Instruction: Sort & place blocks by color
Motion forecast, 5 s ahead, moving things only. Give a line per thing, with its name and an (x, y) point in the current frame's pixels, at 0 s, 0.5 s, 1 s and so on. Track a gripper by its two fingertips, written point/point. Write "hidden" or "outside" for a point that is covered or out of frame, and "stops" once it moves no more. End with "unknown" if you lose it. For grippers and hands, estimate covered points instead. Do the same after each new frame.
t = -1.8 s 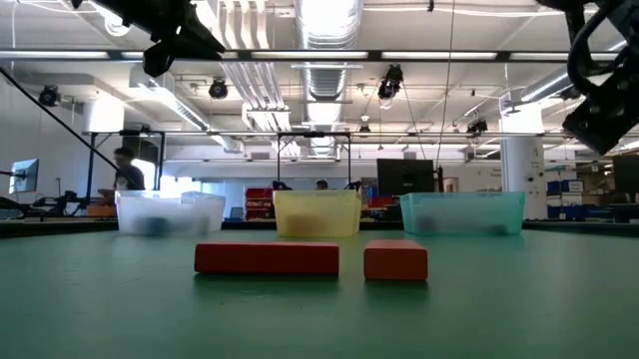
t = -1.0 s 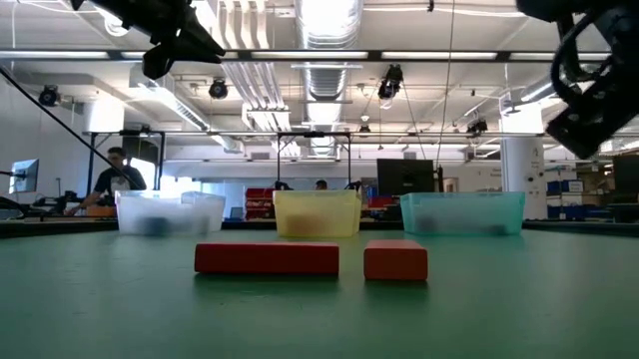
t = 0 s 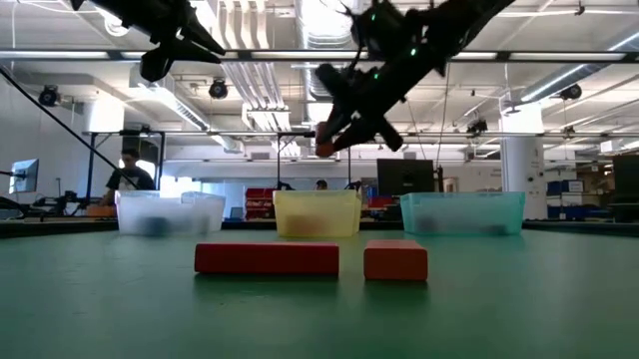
orange block: (324, 140) (317, 170) (310, 201) (304, 225) stops
robot's left gripper: (220, 60)/(223, 55) (220, 61)/(222, 56) (218, 63)/(221, 58) (218, 64)/(221, 59) (231, 59)/(233, 53) (230, 60)/(230, 51) (181, 86)/(173, 75) (241, 213)/(216, 203) (268, 217)/(237, 205) (277, 250)/(254, 248) (250, 255)/(239, 254)
robot's right gripper: (323, 139)/(329, 145) (313, 183)/(320, 186) (312, 195)/(324, 198) (320, 160)/(334, 166) (354, 74)/(364, 89) (438, 5)/(448, 45) outside/(529, 23) (510, 26)/(511, 46) (524, 59)/(521, 73) (528, 68)/(523, 80) (498, 62)/(498, 73)

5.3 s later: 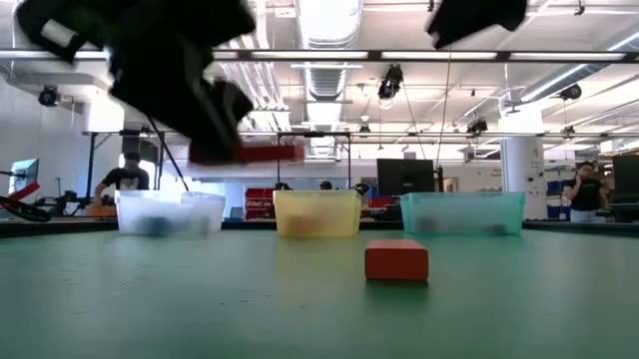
red block: (247, 154) hidden hidden hidden hidden hidden hidden hidden (452, 138) (465, 183) (448, 224)
robot's left gripper: (242, 166)/(232, 161) outside outside outside outside outside outside outside outside outside outside
robot's right gripper: (433, 33)/(439, 47) outside outside outside outside outside outside outside (434, 138)/(441, 137) (450, 171)/(460, 169) (446, 174)/(459, 172)

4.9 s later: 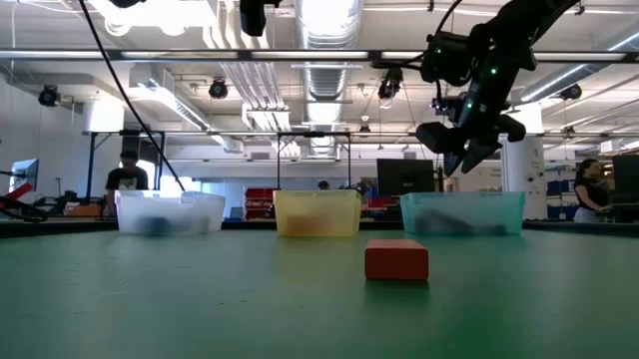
orange block: (395, 260) (395, 260) (395, 260) (395, 260) (395, 260) (395, 260) (395, 260) (338, 257) (260, 253) (228, 252) (208, 252)
robot's left gripper: outside outside (301, 49)/(308, 37) (278, 63)/(279, 63) (359, 135)/(359, 135) (356, 220)/(387, 206) (343, 230)/(406, 203) (294, 257)/(351, 246) (247, 205)/(300, 194) (212, 236)/(266, 230) (211, 249)/(238, 247)
robot's right gripper: (447, 173)/(461, 171) (418, 153)/(430, 157) (387, 67)/(394, 74) (402, 46)/(408, 55) (406, 64)/(410, 68) (412, 78)/(416, 82) stops

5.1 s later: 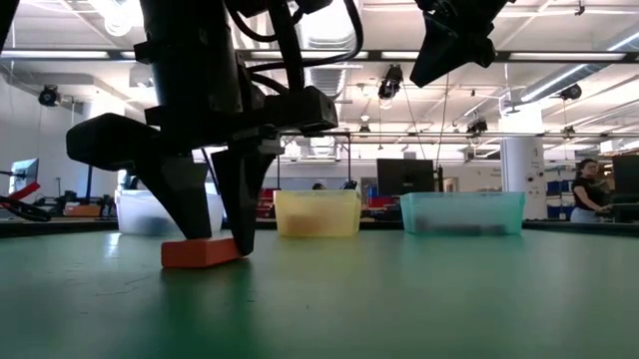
orange block: (204, 251) (286, 128) (319, 144) (322, 171) (304, 205) (294, 225) stops
robot's left gripper: (210, 248)/(237, 246) (283, 134)/(300, 127) (341, 128)/(351, 121) (322, 161)/(338, 152) (324, 94)/(335, 79) (229, 37)/(228, 26) (161, 50)/(161, 50) (148, 92)/(148, 92) (147, 105)/(147, 105) (148, 107)/(148, 107) (151, 110)/(151, 110)
robot's right gripper: (410, 79)/(414, 82) (406, 53)/(409, 58) (404, 18)/(408, 25) (402, 23)/(406, 30) (404, 36)/(407, 41) (427, 53)/(428, 56) (454, 88)/(455, 90) (472, 84)/(473, 85) (494, 70)/(495, 71) (500, 95)/(501, 96) (500, 104)/(501, 105)

